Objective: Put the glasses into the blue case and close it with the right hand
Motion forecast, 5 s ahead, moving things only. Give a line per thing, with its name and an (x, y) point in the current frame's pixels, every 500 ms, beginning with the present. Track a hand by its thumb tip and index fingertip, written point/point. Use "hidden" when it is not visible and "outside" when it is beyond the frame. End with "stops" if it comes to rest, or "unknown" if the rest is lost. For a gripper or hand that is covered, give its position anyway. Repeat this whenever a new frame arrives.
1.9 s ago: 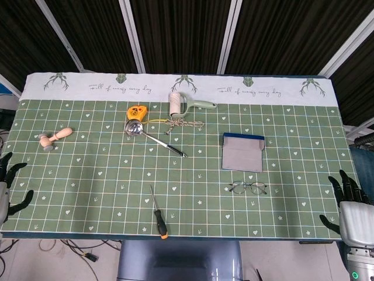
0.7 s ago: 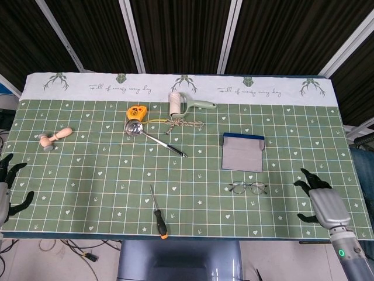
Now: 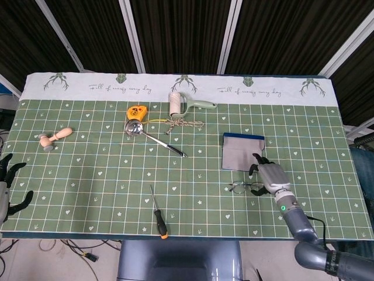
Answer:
thin-framed glasses: (248, 188) (248, 188) (248, 188) (248, 185) (246, 179) (248, 163) (249, 151) (245, 149) (243, 147) stops
right robot hand: (252, 191)/(250, 175) (245, 187)/(247, 179) (248, 186)/(250, 181) (248, 183)/(249, 181) (247, 178)/(248, 175) (249, 163)/(250, 160) (249, 151)/(250, 149) (245, 148)/(246, 146) (244, 147)/(245, 144) (243, 146)/(244, 143) (244, 150)/(245, 143)

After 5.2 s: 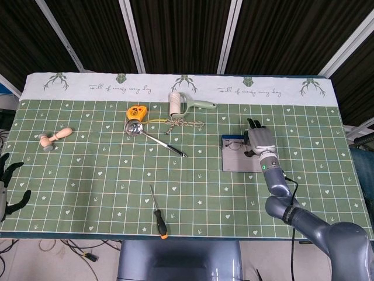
thin-framed glasses: (243, 145) (243, 145) (243, 145) (243, 145) (243, 145) (245, 143) (249, 141) stops
right robot hand: (245, 153)/(245, 143) (244, 155)/(244, 128) (248, 160)/(243, 146) (250, 160)/(245, 147) (250, 160)/(245, 146) (251, 159)/(246, 144) (254, 157)/(248, 140) (254, 156)/(250, 138) (249, 163)/(248, 136) (252, 173)/(250, 144) (252, 173)/(250, 145)

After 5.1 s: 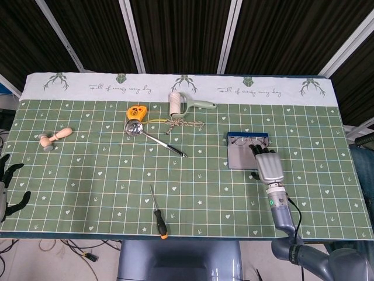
thin-framed glasses: (249, 140) (249, 140) (249, 140) (249, 140) (249, 140) (249, 140) (249, 139) (248, 135) (246, 132) stops
blue glasses case: (248, 151) (248, 151) (248, 151) (248, 151) (248, 151) (248, 151) (248, 148) (247, 144) (246, 139) (245, 134) (245, 133)
right robot hand: (252, 173)/(250, 146) (253, 172)/(251, 146) (252, 170)/(251, 147) (252, 170)/(250, 148) (252, 170)/(250, 149) (253, 169)/(251, 149) (253, 166)/(251, 150) (253, 161)/(250, 147) (252, 154)/(249, 141) (249, 147)/(246, 134) (245, 145)/(243, 134)

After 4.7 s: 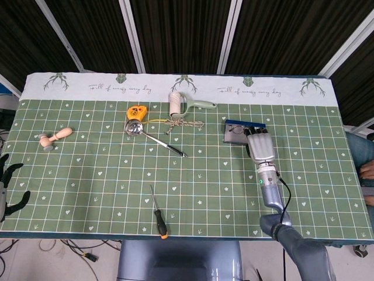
thin-framed glasses: (245, 130) (245, 130) (245, 130) (245, 130) (241, 137) (235, 149) (231, 153) (226, 150) (223, 146) (221, 143) hidden
blue glasses case: (245, 133) (245, 133) (245, 133) (244, 134) (241, 140) (234, 150) (231, 155) (226, 150) (222, 145) (222, 143) (222, 142)
right robot hand: (247, 145)/(245, 132) (244, 145)/(242, 135) (245, 144)/(244, 135) (244, 145)/(244, 137) (241, 151)/(241, 143) (239, 161)/(238, 153) (234, 164)/(232, 156) (228, 158)/(226, 148) (225, 153)/(224, 143) (225, 149)/(223, 134) (225, 147)/(223, 130)

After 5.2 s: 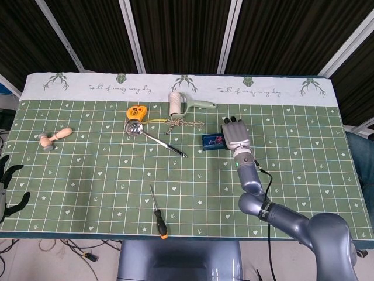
right robot hand: (225, 146)/(223, 129) (223, 145)/(219, 124) (223, 146)/(214, 112) (227, 149)/(221, 123) (231, 148)/(225, 125) (231, 148)/(226, 126) (231, 148)/(226, 126) (233, 149)/(227, 126) (237, 152)/(231, 125) (251, 160)/(245, 125) (300, 205)/(304, 166)

